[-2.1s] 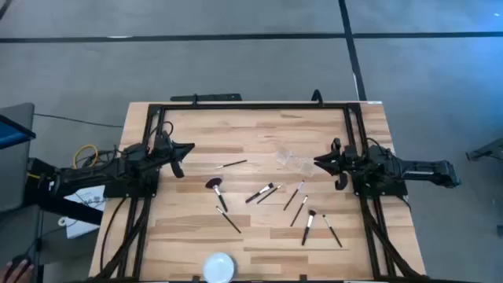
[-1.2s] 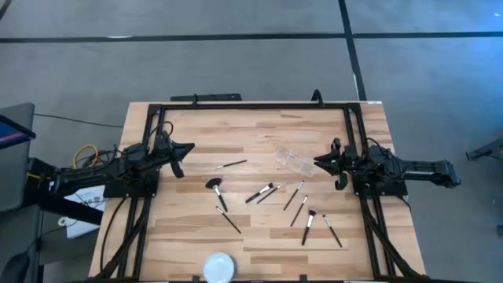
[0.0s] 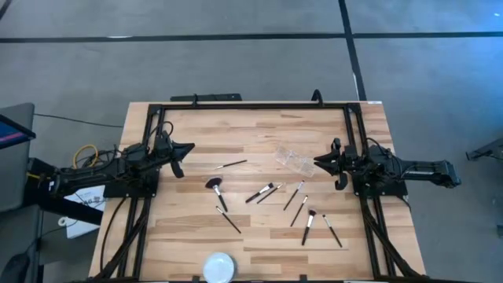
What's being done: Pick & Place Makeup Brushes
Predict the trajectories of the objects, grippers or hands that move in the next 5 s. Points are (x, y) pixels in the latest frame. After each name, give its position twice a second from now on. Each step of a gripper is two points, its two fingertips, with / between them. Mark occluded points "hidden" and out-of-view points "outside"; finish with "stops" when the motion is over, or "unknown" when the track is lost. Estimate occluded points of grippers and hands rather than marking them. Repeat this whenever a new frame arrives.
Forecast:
thin makeup brush: (231, 164) (231, 164) (231, 164) (231, 164) (231, 164) (231, 164) (231, 165) (232, 165) (232, 166) (234, 164) (245, 167)
robot's left gripper: (195, 145)/(195, 145) (195, 145)/(195, 145) (195, 145)/(195, 145) (192, 141)/(192, 141) (204, 147)/(205, 149) (211, 157)/(213, 164) (218, 163)/(219, 168) (224, 164)/(225, 170) (226, 169)/(226, 169) (229, 166)/(229, 166) (238, 166)/(238, 166)
robot's right gripper: (314, 162)/(314, 159) (314, 162)/(314, 159) (314, 162)/(314, 159) (314, 162)/(314, 159) (314, 162)/(314, 159) (314, 162)/(314, 159) (314, 162)/(314, 159) (314, 162)/(314, 159) (317, 157)/(317, 154) (322, 140)/(322, 138) (283, 153)/(284, 149)

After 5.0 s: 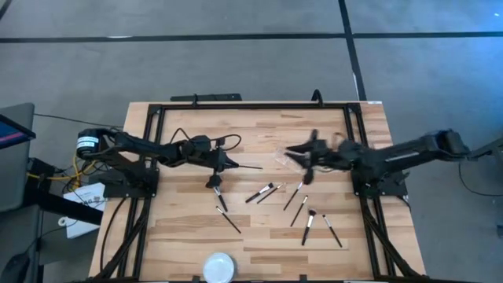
thin makeup brush: (245, 167) (244, 165) (243, 164) (243, 162) (244, 159) (272, 132) (271, 148) (248, 149) (237, 150) (238, 150) (252, 149)
robot's left gripper: (238, 166)/(238, 166) (236, 166)/(236, 167) (236, 163)/(236, 163) (237, 162)/(237, 163) (236, 148)/(237, 153) (228, 136)/(230, 141) (234, 144)/(234, 150) (234, 143)/(234, 149) (234, 146)/(234, 151) (234, 148)/(234, 148) (242, 143)/(242, 144)
robot's right gripper: (283, 153)/(284, 149) (243, 164)/(245, 155) (239, 165)/(240, 157) (240, 162)/(240, 161) (244, 157)/(244, 156) (273, 131)/(274, 131) (264, 144)/(264, 144) (238, 150)/(238, 150) (232, 151)/(232, 150) (232, 151)/(233, 147) (262, 147)/(266, 138)

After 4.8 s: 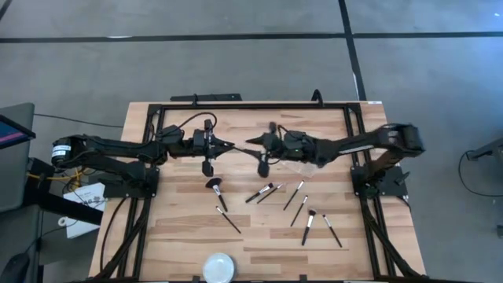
thin makeup brush: (239, 149) (272, 149) (282, 149) hidden hidden hidden hidden hidden hidden hidden hidden
fan makeup brush: (218, 193) (218, 193) (218, 193) (218, 193) (218, 193) (218, 193) (218, 193) (222, 193) (223, 179) (224, 171) (224, 170)
robot's left gripper: (234, 145)/(234, 146) (266, 141)/(266, 142) (277, 143)/(277, 144) (275, 144)/(276, 149) (236, 158)/(235, 164) (214, 175)/(212, 181) (217, 187)/(213, 196) (220, 187)/(217, 195) (223, 176)/(223, 177) (222, 168)/(222, 168) (223, 165)/(223, 165)
robot's right gripper: (244, 149)/(246, 141) (275, 147)/(279, 139) (275, 149)/(278, 141) (275, 148)/(278, 141) (275, 149)/(278, 142) (274, 147)/(277, 142) (272, 146)/(275, 140) (257, 146)/(260, 140) (236, 166)/(236, 160) (229, 171)/(230, 166) (229, 174)/(230, 169)

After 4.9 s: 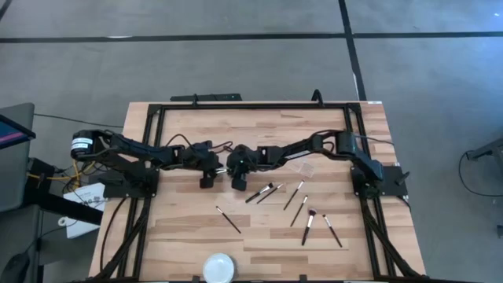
fan makeup brush: (225, 171) (223, 167) (222, 167) (223, 161) (234, 138) (261, 137) (281, 143) (278, 143) (265, 146) (252, 149) (260, 148)
robot's left gripper: (223, 166)/(223, 167) (223, 162)/(223, 163) (214, 170)/(214, 173) (220, 161)/(221, 169) (222, 158)/(223, 165) (222, 157)/(223, 164) (225, 151)/(226, 157) (248, 145)/(248, 150) (259, 140)/(258, 150) (258, 144)/(257, 153) (258, 147)/(257, 150)
robot's right gripper: (228, 174)/(229, 168) (230, 174)/(230, 172) (225, 171)/(225, 169) (223, 164)/(224, 163) (234, 137)/(235, 135) (268, 142)/(269, 141) (283, 146)/(284, 145) (279, 146)/(279, 145) (264, 151)/(264, 149) (255, 152)/(255, 150) (255, 151)/(256, 149)

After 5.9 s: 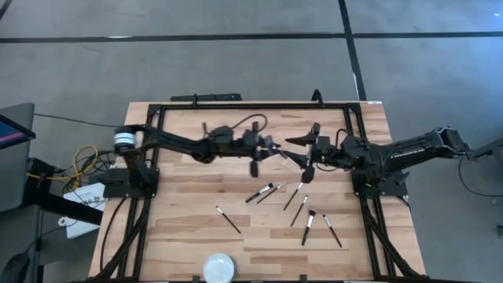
fan makeup brush: (275, 148) (288, 152) (278, 155) (264, 167) (245, 189) (246, 189) (246, 189) (244, 178) (238, 157) (238, 149) (241, 155)
robot's left gripper: (281, 147)/(281, 150) (292, 152)/(292, 155) (291, 149)/(292, 155) (281, 147)/(282, 156) (268, 156)/(268, 163) (244, 176)/(244, 183) (244, 187)/(245, 195) (243, 179)/(243, 180) (239, 150)/(239, 151) stops
robot's right gripper: (283, 150)/(285, 140) (283, 155)/(285, 144) (283, 155)/(284, 146) (282, 157)/(284, 147) (274, 162)/(276, 153) (264, 163)/(266, 153) (264, 159)/(266, 150) (263, 163)/(265, 154) (249, 160)/(252, 151) (253, 156)/(257, 150) (247, 161)/(249, 155)

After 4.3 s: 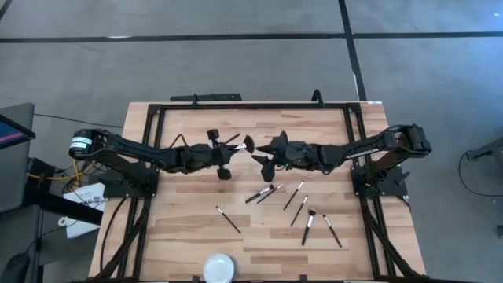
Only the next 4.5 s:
fan makeup brush: (237, 147) (240, 153) (243, 158) (245, 158) (245, 157) (253, 153) (282, 143) (299, 149) (299, 154) (299, 160)
robot's left gripper: (238, 146)/(238, 148) (242, 154)/(242, 156) (243, 158)/(243, 160) (245, 157)/(245, 159) (244, 155)/(245, 157) (243, 149)/(244, 157) (239, 143)/(241, 151) (239, 144)/(241, 151) (245, 160)/(246, 169) (243, 170)/(244, 178)
robot's right gripper: (252, 155)/(256, 148) (249, 159)/(252, 153) (247, 158)/(249, 152) (246, 158)/(248, 152) (247, 156)/(247, 155) (250, 154)/(250, 154) (287, 140)/(288, 140) (303, 149)/(304, 148) (298, 158)/(299, 156) (294, 157)/(298, 152)

